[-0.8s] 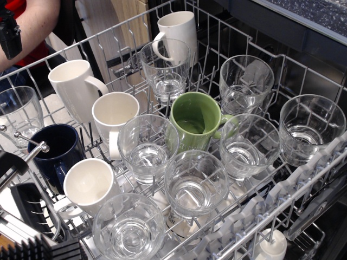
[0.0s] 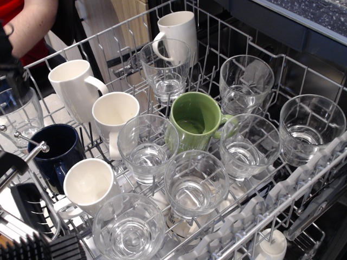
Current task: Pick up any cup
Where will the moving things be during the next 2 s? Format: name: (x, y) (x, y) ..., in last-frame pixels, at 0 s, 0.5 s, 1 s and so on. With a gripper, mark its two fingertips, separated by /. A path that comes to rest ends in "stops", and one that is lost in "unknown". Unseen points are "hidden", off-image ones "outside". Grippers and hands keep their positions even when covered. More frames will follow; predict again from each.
clear drinking glass: (19, 116) (19, 116) (19, 116) (18, 119) (18, 123)
black robot gripper: (17, 100)/(25, 94) (24, 119)/(30, 110) (29, 126)/(36, 117) (31, 126)/(38, 120) (31, 126)/(38, 123)

